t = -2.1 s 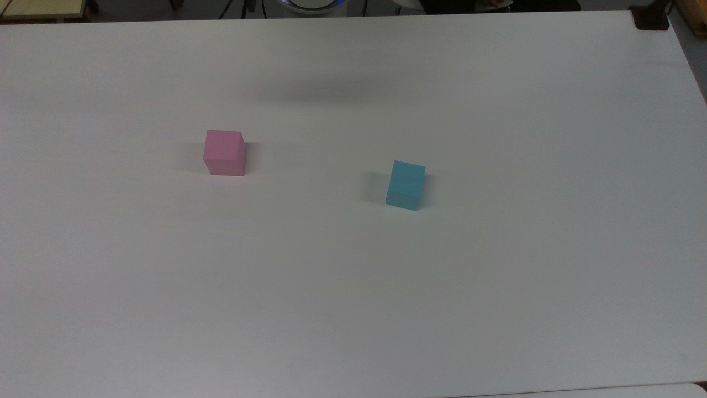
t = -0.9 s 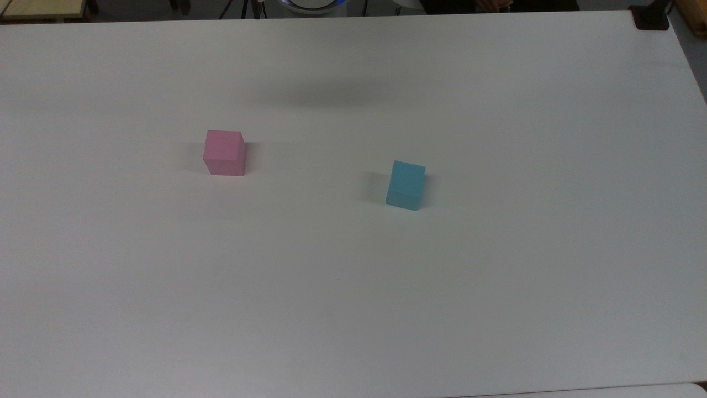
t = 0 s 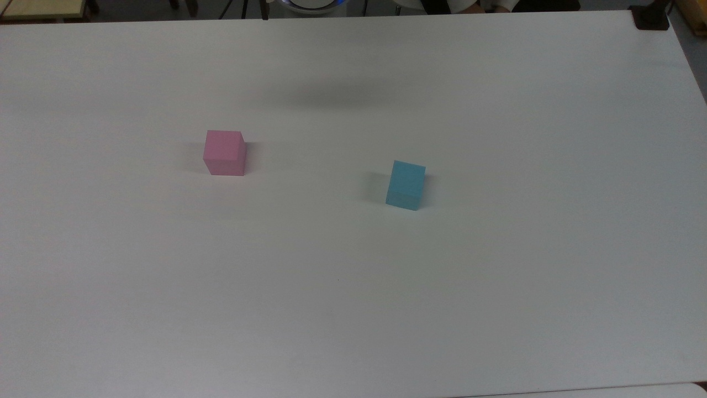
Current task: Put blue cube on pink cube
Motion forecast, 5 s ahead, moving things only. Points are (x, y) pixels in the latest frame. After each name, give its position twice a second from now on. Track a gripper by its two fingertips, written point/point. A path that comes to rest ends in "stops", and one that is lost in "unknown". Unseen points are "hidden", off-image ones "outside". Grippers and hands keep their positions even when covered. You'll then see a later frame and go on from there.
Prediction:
black two-finger gripper: (193, 17)/(265, 20) (193, 17)/(265, 20) (195, 18)/(265, 21) (196, 22)/(267, 24) (196, 22)/(267, 24) (199, 26)/(271, 29) (276, 65)/(342, 65) (345, 124)/(402, 129) (379, 158)/(431, 165) (385, 174)/(435, 180) (382, 180)/(427, 187)

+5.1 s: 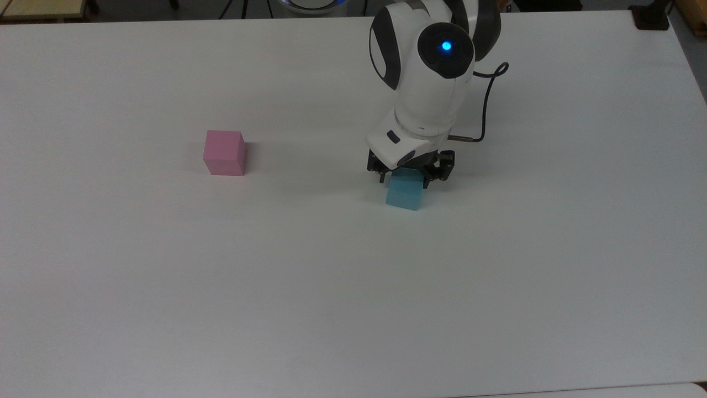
blue cube: (405, 185) (411, 187) (354, 123) (289, 67) (240, 59) (211, 82) (204, 109) (207, 129) (212, 131) stops
black two-finger gripper: (381, 181)/(425, 188) (394, 184)/(428, 189) (335, 121)/(375, 129) (266, 67)/(311, 73) (216, 60)/(262, 65) (188, 82)/(231, 87) (183, 108)/(224, 113) (187, 127)/(226, 131) (191, 128)/(232, 132) (182, 126)/(237, 130) (152, 36)/(215, 45)

